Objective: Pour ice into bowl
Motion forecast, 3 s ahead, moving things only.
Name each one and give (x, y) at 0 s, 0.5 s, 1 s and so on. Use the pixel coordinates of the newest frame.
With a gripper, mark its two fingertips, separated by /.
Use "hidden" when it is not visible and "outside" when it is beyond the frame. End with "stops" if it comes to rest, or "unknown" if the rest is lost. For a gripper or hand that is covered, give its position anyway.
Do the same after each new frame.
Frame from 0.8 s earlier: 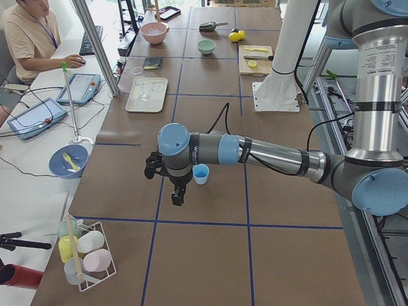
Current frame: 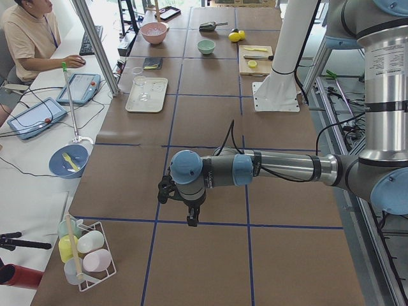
robot's left gripper: (195, 220)/(199, 196) (198, 223)/(202, 199) (198, 226)/(201, 202) (195, 225)/(198, 201) (195, 226)/(197, 202) stops
robot's right gripper: (209, 7)/(206, 1) (209, 7)/(206, 2) (209, 7)/(206, 2) (210, 8)/(207, 3) (214, 8)/(211, 3) stops

